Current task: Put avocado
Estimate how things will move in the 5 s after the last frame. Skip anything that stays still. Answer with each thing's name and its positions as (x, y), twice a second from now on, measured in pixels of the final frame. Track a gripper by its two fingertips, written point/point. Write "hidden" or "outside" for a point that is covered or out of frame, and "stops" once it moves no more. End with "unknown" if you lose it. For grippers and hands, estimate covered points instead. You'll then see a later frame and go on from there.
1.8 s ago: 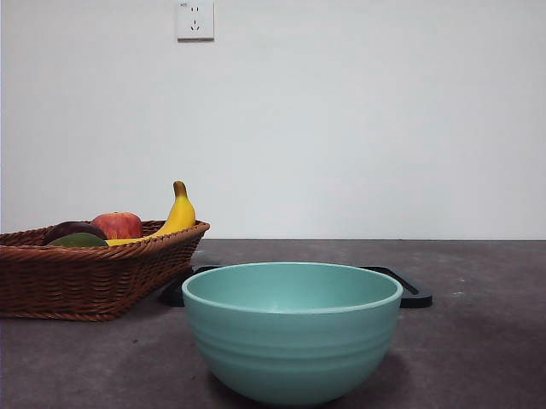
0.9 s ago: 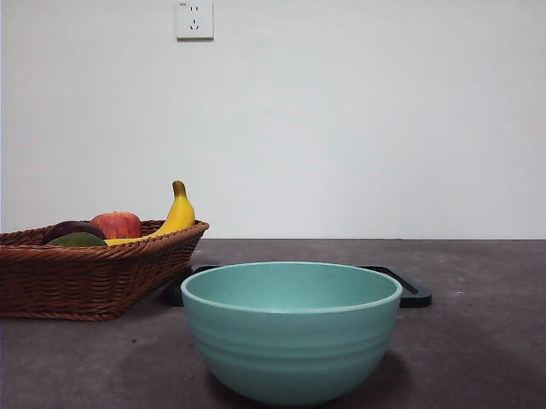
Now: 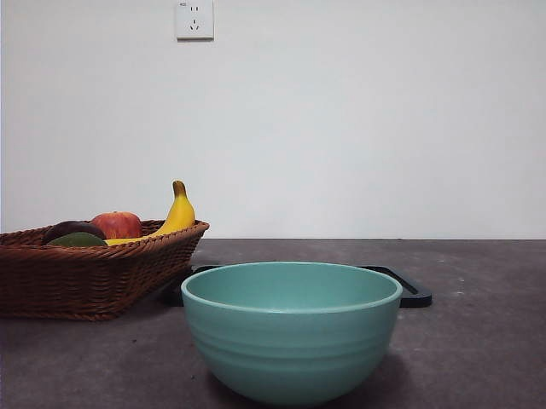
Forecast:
green avocado: (77, 255) (77, 255) (77, 255) (77, 255) (77, 255) (77, 255) (74, 255) (70, 255) (68, 221) (96, 146) (186, 139)
left gripper: outside outside outside (0, 92)/(45, 73) (13, 178)/(87, 166) (28, 239)/(105, 232) (37, 262)/(102, 258) (45, 266)/(94, 264) (49, 227)/(96, 225) (74, 152)/(131, 144) (160, 149)/(227, 134)

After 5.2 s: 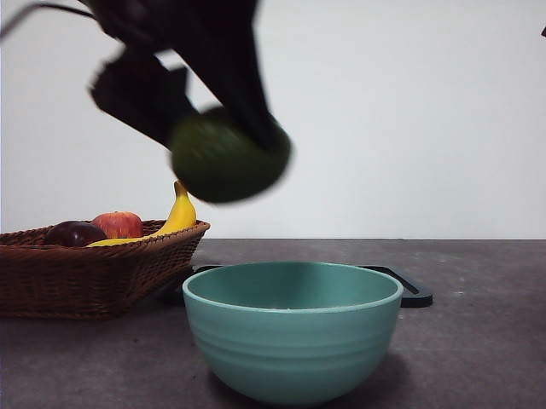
green avocado: (230, 155) (286, 305) (286, 319) (295, 320) (298, 321) (299, 321) (299, 321) (299, 321) (299, 320) (270, 277) (286, 213)
teal bowl: (292, 331) (292, 331) (282, 330) (290, 331) (292, 331) (292, 331) (292, 331) (292, 331) (293, 331) (268, 292) (285, 219)
left gripper: (203, 166)/(272, 149) (258, 316)/(323, 320) (257, 323)/(336, 318) (268, 203)/(348, 183) (41, 96)/(121, 63) outside outside outside outside outside outside
right gripper: (543, 35)/(544, 105) (543, 35)/(544, 105) (543, 35)/(544, 105) (543, 35)/(544, 105) (543, 36)/(544, 106) (492, 27)/(532, 101) (375, 145)/(427, 183) (310, 266)/(355, 272) (327, 287)/(341, 285) (321, 256)/(334, 254) (326, 198)/(335, 197)

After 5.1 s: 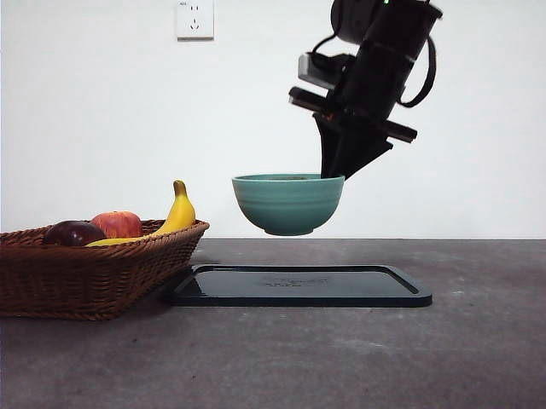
green avocado: (289, 200) (286, 252) (284, 256) stops
teal bowl: (288, 204) (285, 253) stops
left gripper: outside outside outside outside outside (0, 77)/(5, 36) (0, 56)/(13, 11) (0, 66)/(10, 23) outside outside outside
right gripper: (328, 186)/(335, 185) (323, 240)/(330, 239) (325, 193)/(346, 196) (363, 48)/(387, 58) outside (465, 0)/(502, 6) outside outside outside outside outside

